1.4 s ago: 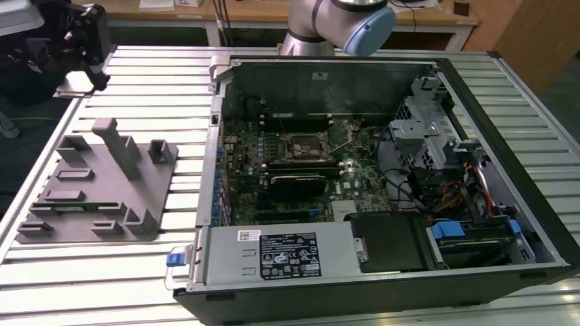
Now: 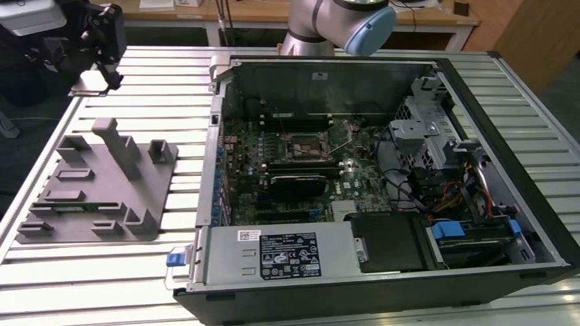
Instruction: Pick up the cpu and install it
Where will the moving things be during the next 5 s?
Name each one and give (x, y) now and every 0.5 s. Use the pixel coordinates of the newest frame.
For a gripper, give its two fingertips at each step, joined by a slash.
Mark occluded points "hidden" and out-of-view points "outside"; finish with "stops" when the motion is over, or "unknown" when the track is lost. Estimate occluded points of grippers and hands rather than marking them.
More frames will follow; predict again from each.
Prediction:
silver square CPU: (90, 82) (94, 82) (99, 82) (103, 81) (108, 81) (113, 80) (118, 80) (123, 79) (127, 79) (132, 79) (137, 79)
gripper: (114, 84)/(80, 84) (119, 84)/(85, 83) (123, 84)/(89, 83) (127, 83)/(93, 82) (131, 83)/(97, 82) (136, 82)/(102, 82) (141, 82)/(107, 81) (145, 82)/(111, 81) (150, 81)/(116, 81) (154, 81)/(121, 80) (159, 81)/(126, 80)

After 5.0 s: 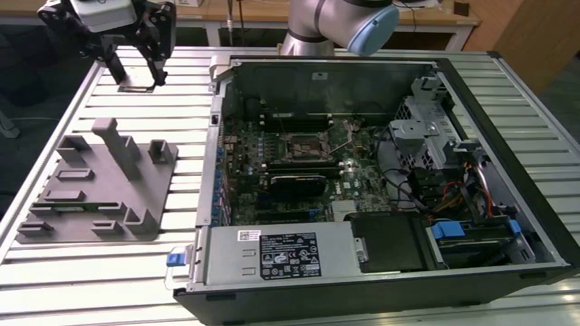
silver square CPU: (137, 79) (142, 78) (147, 78) (153, 78) (160, 78) (166, 77) (172, 77) (178, 76) (183, 76) (188, 76) (194, 76)
gripper: (159, 81)/(126, 80) (164, 81)/(130, 80) (169, 80)/(136, 79) (175, 80)/(142, 79) (181, 79)/(148, 79) (187, 79)/(154, 78) (193, 79)/(160, 78) (198, 78)/(165, 77) (203, 78)/(170, 77) (208, 77)/(175, 77) (213, 77)/(181, 76)

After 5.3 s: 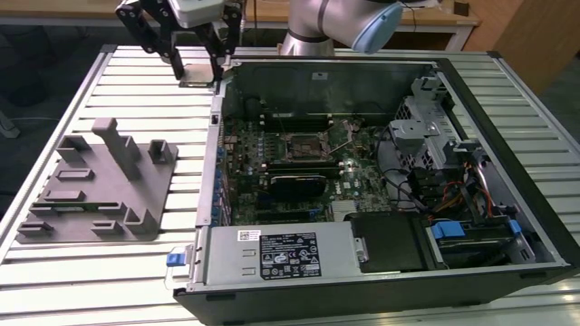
silver square CPU: (198, 75) (203, 75) (208, 75) (213, 75) (218, 74) (224, 74) (229, 73) (234, 73) (239, 73) (244, 73) (251, 72)
gripper: (216, 77)/(184, 76) (221, 77)/(189, 76) (227, 76)/(195, 76) (232, 76)/(200, 76) (237, 76)/(205, 75) (242, 76)/(210, 75) (247, 76)/(215, 75) (252, 76)/(220, 75) (256, 75)/(224, 75) (261, 75)/(229, 74) (267, 75)/(235, 74)

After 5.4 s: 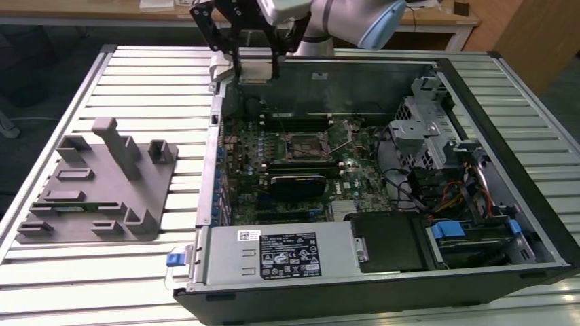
silver square CPU: (256, 72) (264, 72) (271, 71) (279, 71) (286, 70) (292, 70) (294, 70) (295, 70) (295, 73) (295, 79) (295, 84)
gripper: (273, 75)/(241, 74) (280, 74)/(249, 74) (288, 74)/(257, 73) (295, 74)/(264, 73) (301, 73)/(270, 73) (307, 73)/(276, 72) (310, 73)/(279, 72) (310, 73)/(279, 72) (310, 76)/(279, 76) (310, 81)/(280, 81) (310, 86)/(280, 86)

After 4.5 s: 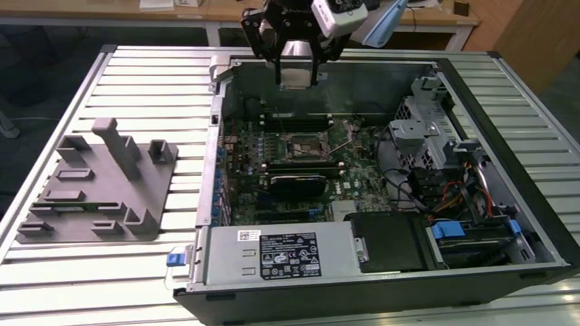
silver square CPU: (295, 79) (295, 84) (296, 89) (297, 93) (298, 96) (300, 99) (303, 101) (304, 104) (306, 107) (308, 110) (309, 114)
gripper: (310, 81)/(280, 81) (310, 86)/(280, 86) (310, 91)/(281, 90) (310, 96)/(282, 95) (312, 98)/(283, 98) (314, 100)/(286, 99) (316, 102)/(288, 102) (318, 105)/(290, 104) (319, 109)/(292, 108) (320, 112)/(293, 111) (322, 116)/(296, 115)

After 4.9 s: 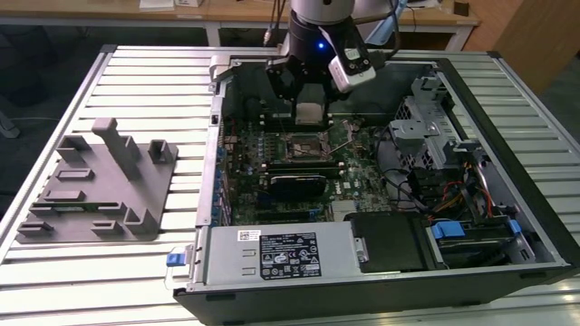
gripper: (321, 115)/(295, 114) (322, 118)/(296, 117) (322, 121)/(296, 120) (321, 123)/(296, 122) stops

